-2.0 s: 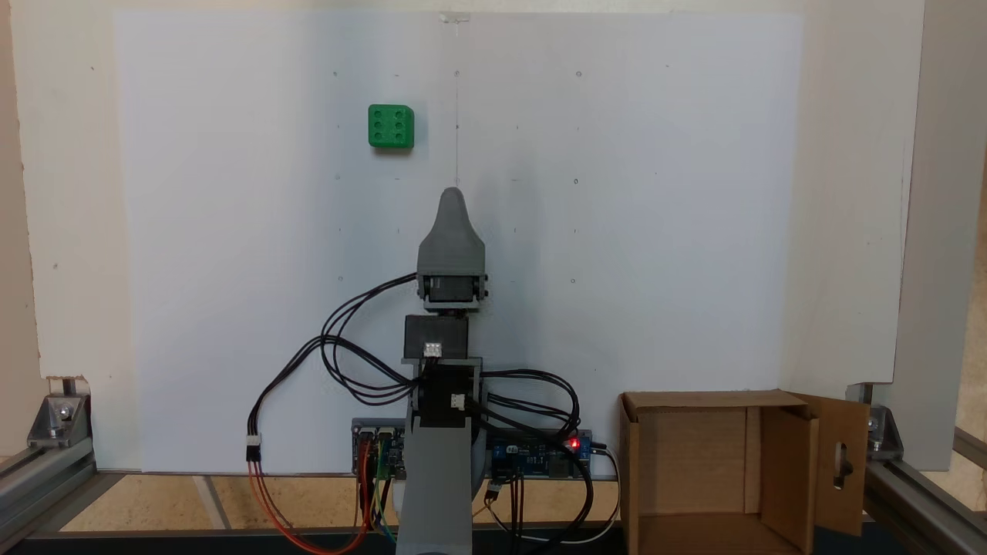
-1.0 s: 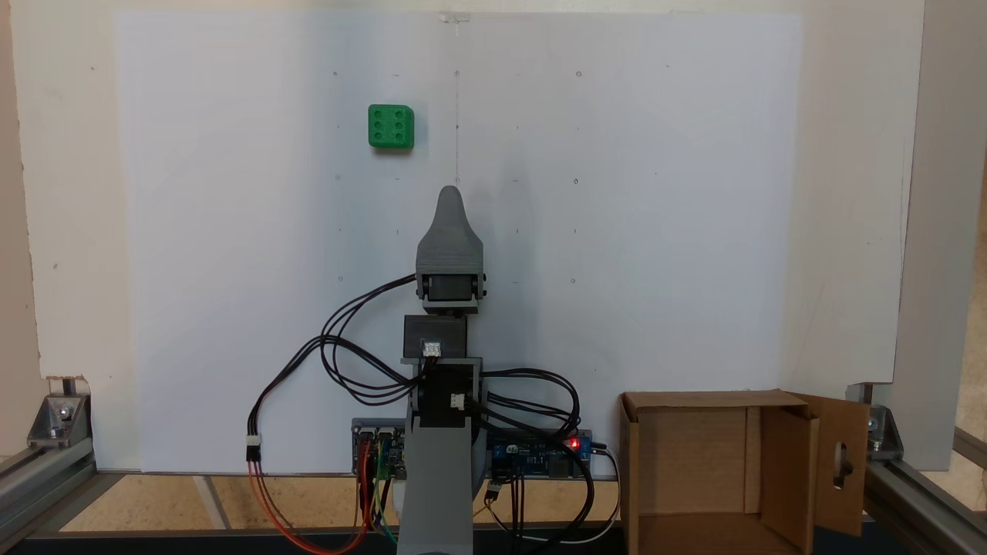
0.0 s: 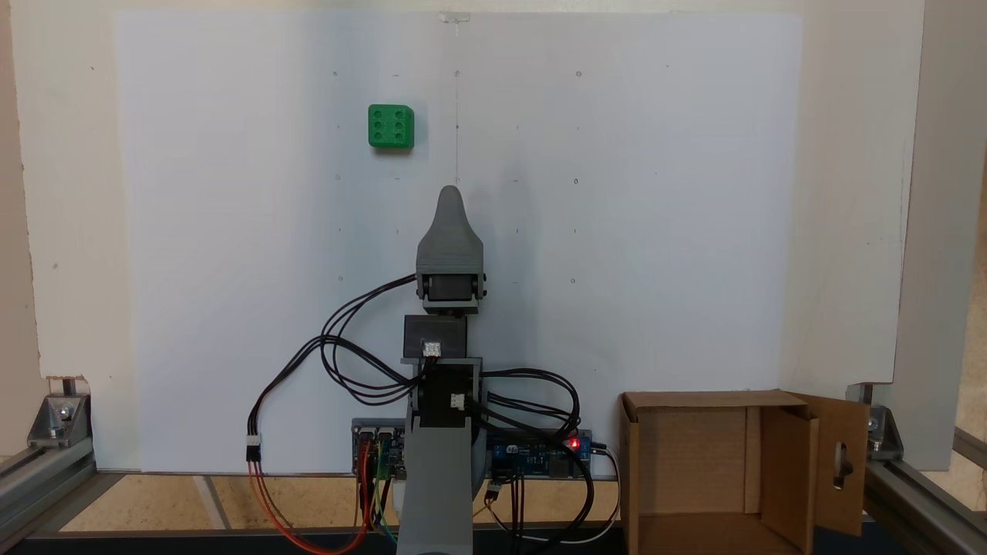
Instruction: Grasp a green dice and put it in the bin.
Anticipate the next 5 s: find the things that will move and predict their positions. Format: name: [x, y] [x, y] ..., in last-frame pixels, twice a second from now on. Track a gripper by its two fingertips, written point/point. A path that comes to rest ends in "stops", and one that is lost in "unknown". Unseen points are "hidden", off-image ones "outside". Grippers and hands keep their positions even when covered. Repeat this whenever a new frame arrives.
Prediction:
gripper: [450, 191]/[452, 208] [460, 155]/[460, 184] [399, 144]/[395, 200] [404, 139]/[396, 207] [402, 94]/[389, 161] [397, 74]/[385, 143] [399, 72]/[387, 140] [402, 78]/[390, 144] [404, 80]/[392, 144] [399, 91]/[389, 153] [398, 87]/[389, 148]

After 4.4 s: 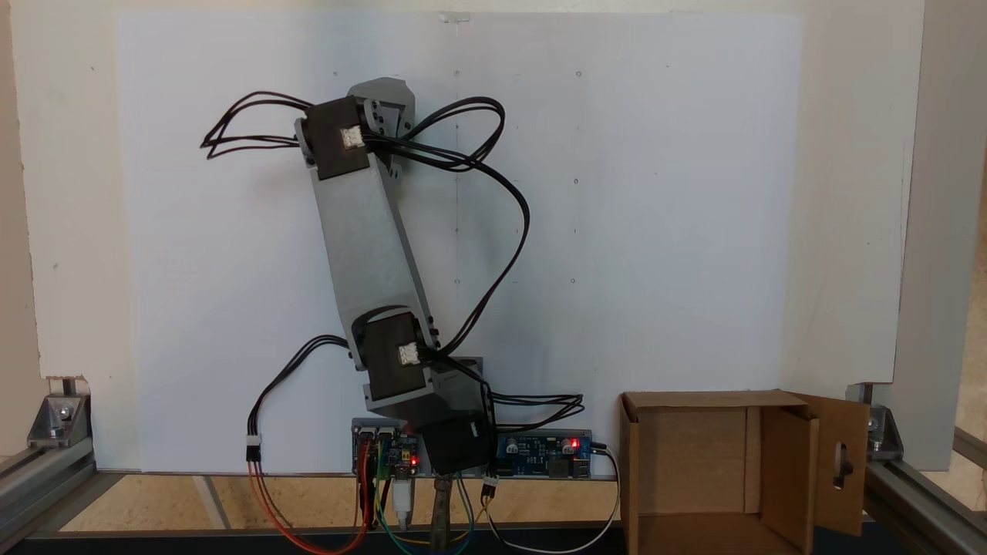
green dice: hidden hidden hidden [392, 130] [393, 137] hidden hidden [690, 333] [728, 441] [731, 448] [733, 440]
gripper: [399, 90]/[389, 153] [399, 87]/[389, 149] [400, 87]/[390, 148] [403, 91]/[393, 150] [405, 121]/[399, 151] [388, 115]/[382, 149] [558, 124]/[535, 153] [791, 361]/[750, 367] [733, 436]/[700, 440] [775, 473]/[740, 473] [814, 444]/[740, 439]

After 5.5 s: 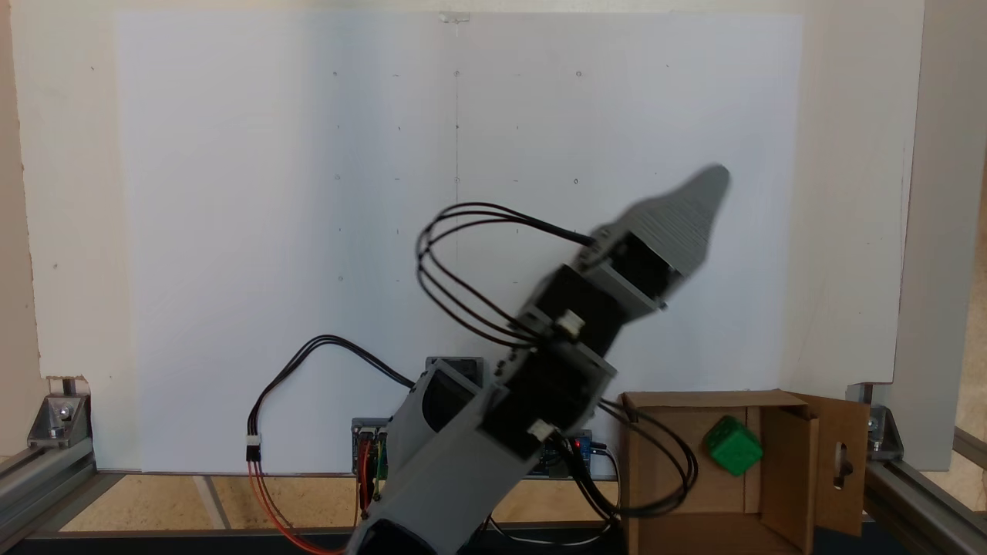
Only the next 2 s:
gripper: [727, 162]/[669, 194] [461, 120]/[459, 157] [477, 162]/[473, 189] [472, 195]/[470, 194] [464, 242]/[466, 213]

